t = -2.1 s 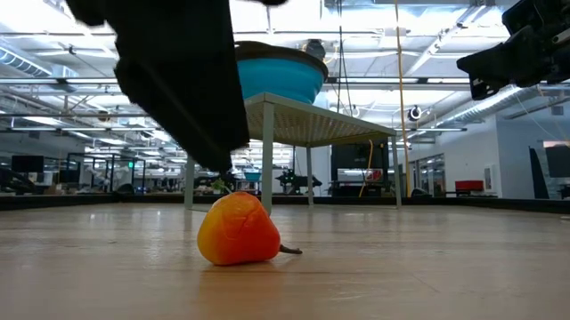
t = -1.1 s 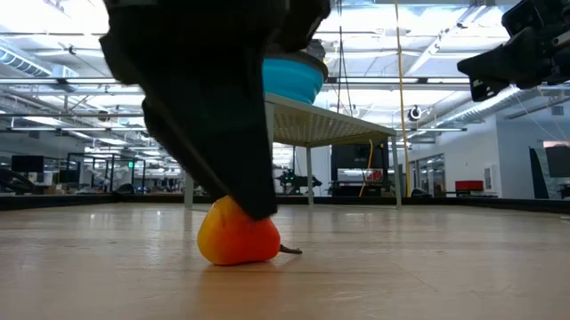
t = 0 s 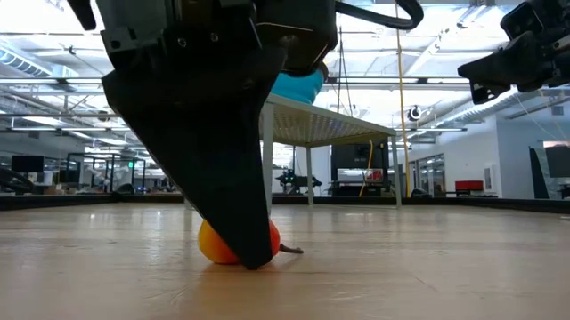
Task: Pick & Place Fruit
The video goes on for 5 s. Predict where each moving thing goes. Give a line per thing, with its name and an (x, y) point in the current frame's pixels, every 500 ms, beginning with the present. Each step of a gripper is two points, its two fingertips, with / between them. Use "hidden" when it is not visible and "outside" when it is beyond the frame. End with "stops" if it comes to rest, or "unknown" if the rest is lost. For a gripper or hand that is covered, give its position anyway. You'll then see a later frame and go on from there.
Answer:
red-orange pear: (239, 228) (239, 228) (253, 59) hidden hidden hidden hidden hidden hidden (306, 0) (295, 18)
robot's left gripper: (249, 262)/(261, 272) (252, 259)/(258, 264) (267, 100)/(274, 86) outside outside outside outside outside outside outside (301, 19)/(310, 10)

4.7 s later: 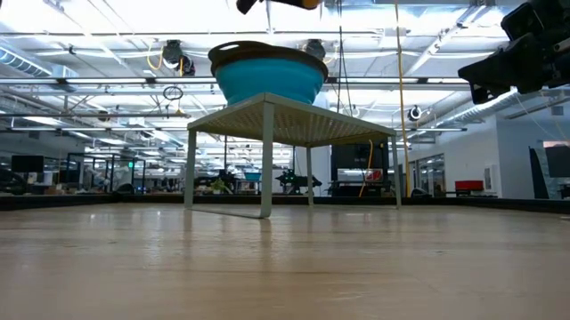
red-orange pear: (306, 0) (288, 30) (277, 48) hidden hidden hidden hidden hidden hidden hidden hidden
robot's left gripper: (316, 3)/outside (294, 32)/(302, 24) (279, 56)/(286, 51) (267, 70)/(274, 67) (262, 74)/(268, 72) (262, 75)/(268, 72) (263, 78)/(269, 76) (264, 82)/(270, 80) (264, 82)/(270, 80) (262, 79)/(271, 75) (257, 53)/(266, 47)

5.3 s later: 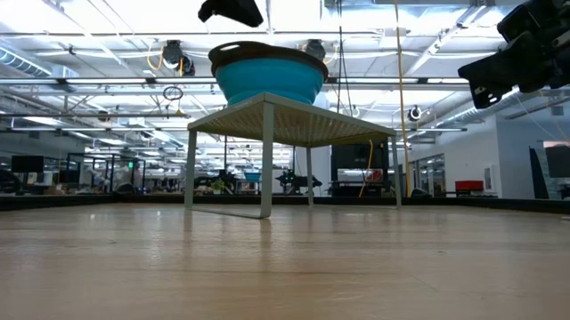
robot's left gripper: (258, 26)/(261, 22) (258, 11)/(258, 10) (255, 2)/(255, 2) outside outside outside (189, 0)/(189, 0) (160, 16)/(160, 16) (144, 40)/(144, 40) (136, 53)/(136, 53) (128, 57)/(128, 57)
robot's right gripper: (461, 73)/(461, 73) (461, 73)/(460, 73) (461, 73)/(461, 73) (461, 73)/(461, 73) (461, 73)/(461, 73) (461, 73)/(461, 73) (461, 71)/(460, 71) (457, 51)/(457, 51) (451, 31)/(451, 32) (445, 14)/(445, 14) outside

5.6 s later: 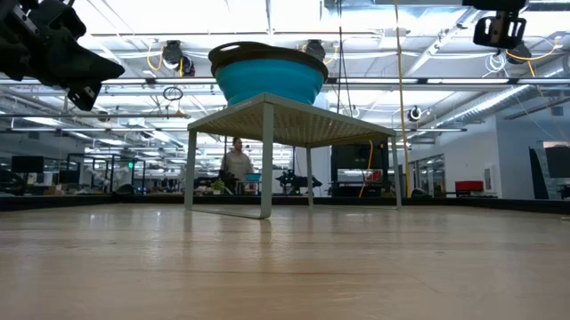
robot's right gripper: (466, 3)/(466, 3) (497, 35)/(497, 35) outside outside outside outside outside outside outside outside outside

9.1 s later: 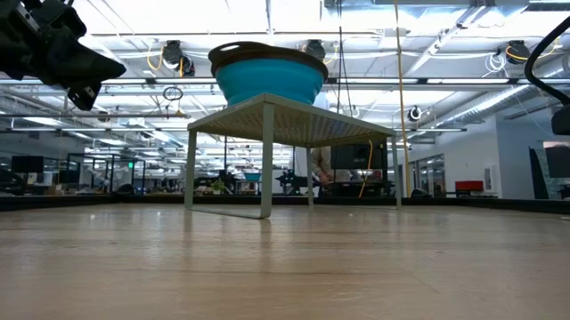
knife with cream handle: hidden hidden hidden (566, 220) hidden hidden (549, 191) (514, 148) (468, 107) (435, 73) (419, 60)
robot's right gripper: outside outside outside outside outside outside outside (509, 150)/(520, 157) (460, 112)/(467, 120) (425, 69)/(429, 77) (411, 51)/(414, 59)

